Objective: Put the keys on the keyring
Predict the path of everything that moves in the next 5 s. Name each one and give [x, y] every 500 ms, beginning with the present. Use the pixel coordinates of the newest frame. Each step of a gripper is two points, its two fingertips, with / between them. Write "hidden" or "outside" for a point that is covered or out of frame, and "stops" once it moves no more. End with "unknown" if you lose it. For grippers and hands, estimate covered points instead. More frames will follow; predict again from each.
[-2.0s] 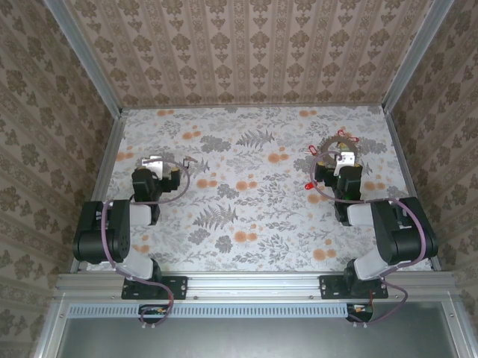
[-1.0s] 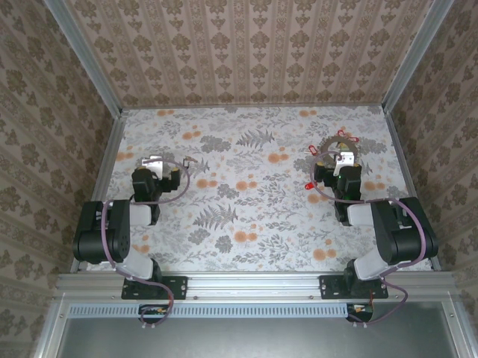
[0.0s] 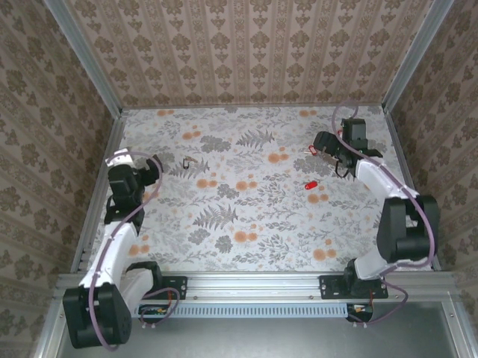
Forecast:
metal keyring disc with tagged keys: [338, 152] [338, 152] [338, 152] [321, 152] [289, 162] [258, 193] [257, 196] [255, 198] [254, 200] [254, 199] [254, 192]
robot's left gripper: [125, 167]/[151, 157] [160, 181]/[179, 171] [175, 181]/[196, 173] [174, 180]/[195, 171] [169, 179]/[191, 170] [169, 182]/[190, 173] [208, 185]/[221, 182] [229, 192]/[238, 191] [235, 191]/[240, 191] [234, 191]/[240, 190] [217, 181]/[230, 180]
robot's right gripper: [321, 140]/[342, 148] [315, 142]/[334, 151] [312, 147]/[329, 155] [287, 155]/[305, 158] [254, 172]/[271, 171] [230, 209]/[245, 206] [263, 174]/[275, 177] [269, 194]/[279, 197] [265, 194]/[274, 198] [268, 194]/[270, 195] [269, 190]/[270, 191]

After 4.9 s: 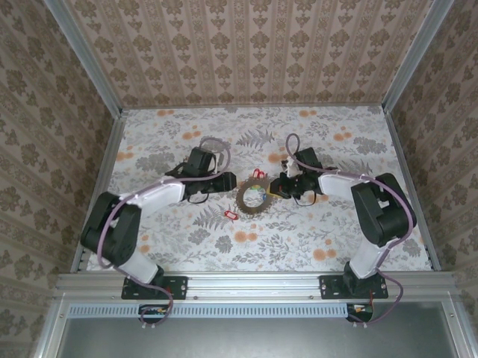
metal keyring disc with tagged keys: [254, 197] [252, 172] [250, 153] [250, 151] [249, 148] [250, 147] [247, 147] [247, 151] stops
robot's left gripper: [223, 184]/[234, 183] [193, 176]/[210, 168] [209, 163]/[221, 153] [225, 154]/[233, 145] [232, 146]/[235, 143] [234, 140]/[234, 140] [232, 132]/[232, 132] [233, 138]/[234, 138] stops
robot's right gripper: [269, 192]/[269, 192] [270, 170]/[270, 171] [269, 155]/[269, 155] [268, 152]/[268, 152] [266, 149]/[267, 149] [272, 149]/[274, 153] [297, 159]/[305, 158] [277, 179]/[282, 173] [270, 179]/[273, 174] [265, 181]/[268, 176] [266, 178]/[269, 172]

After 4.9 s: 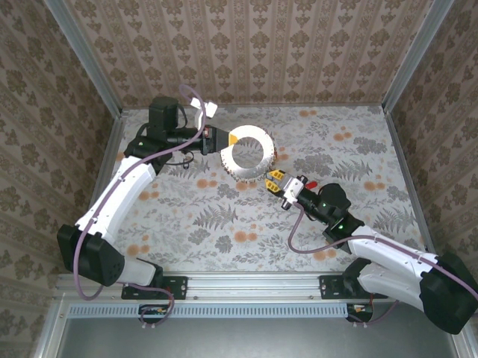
robot's right gripper: [265, 178]/[269, 173] [265, 179]/[269, 173] [268, 180]/[272, 175] [275, 180]/[279, 175] [273, 185]/[276, 180] [266, 182]/[268, 177] [263, 180]/[265, 176] [260, 179]/[263, 173] [261, 175]/[265, 169] [262, 173]/[264, 170] [261, 172]/[261, 172]

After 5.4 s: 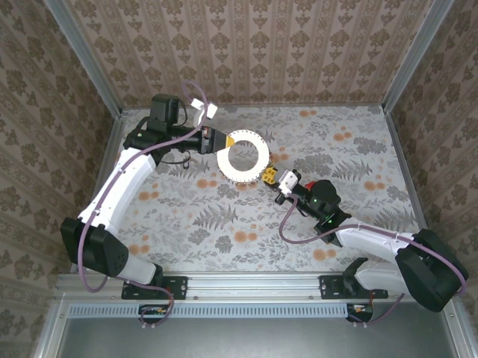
metal keyring disc with tagged keys: [243, 156] [242, 159] [242, 159] [242, 159] [243, 159] [240, 158] [240, 159] [238, 164] stops
robot's left gripper: [232, 142]/[232, 142] [230, 148]/[231, 148] [229, 149]/[230, 149] [230, 148]/[231, 148] [231, 149]/[232, 149] [226, 148]/[227, 148] [224, 154]/[229, 153] [226, 159]/[227, 159] [228, 162]/[228, 162] [229, 157]/[229, 157] [228, 158]/[228, 158]
robot's right gripper: [262, 172]/[262, 171] [264, 176]/[264, 175] [264, 173]/[265, 173] [265, 171]/[266, 171] [265, 171]/[265, 171] [264, 171]/[264, 170] [264, 162]/[265, 162] [269, 166]/[269, 165] [271, 173]/[273, 170] [264, 185]/[267, 179] [264, 182]/[267, 176]

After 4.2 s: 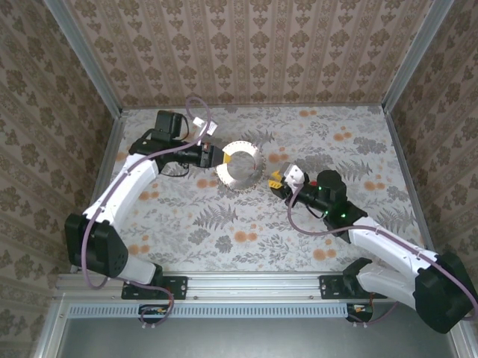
robot's right gripper: [268, 181]/[272, 175] [264, 184]/[267, 179] [264, 180]/[266, 175] [260, 182]/[262, 178] [261, 182]/[264, 177] [265, 185]/[267, 181] [260, 194]/[262, 190] [250, 193]/[252, 188] [250, 191]/[253, 185] [251, 188]/[255, 182] [248, 188]/[251, 184]

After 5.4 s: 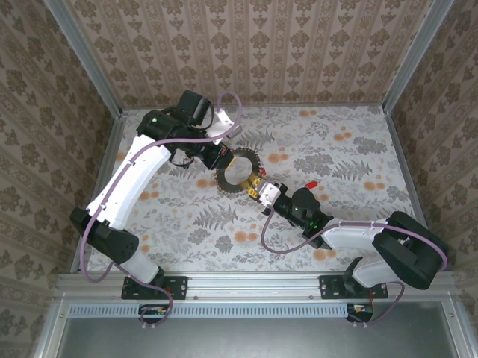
metal keyring disc with tagged keys: [238, 171] [238, 170] [238, 169] [238, 169] [238, 169] [238, 169] [239, 177] [250, 198] [255, 206] [261, 211] [256, 210]
robot's left gripper: [232, 161]/[232, 162] [232, 161]/[233, 161] [232, 160]/[232, 160] [232, 159]/[232, 160] [230, 159]/[231, 159] [227, 160]/[229, 161] [220, 171]/[229, 172] [214, 173]/[225, 173] [232, 179]/[237, 189] [247, 181]/[248, 189] [254, 186]/[254, 195]
robot's right gripper: [249, 186]/[252, 182] [251, 187]/[253, 183] [251, 186]/[254, 181] [252, 183]/[255, 180] [255, 182]/[255, 181] [258, 180]/[259, 180] [261, 178]/[261, 178] [261, 190]/[261, 190] [259, 194]/[259, 193] stops

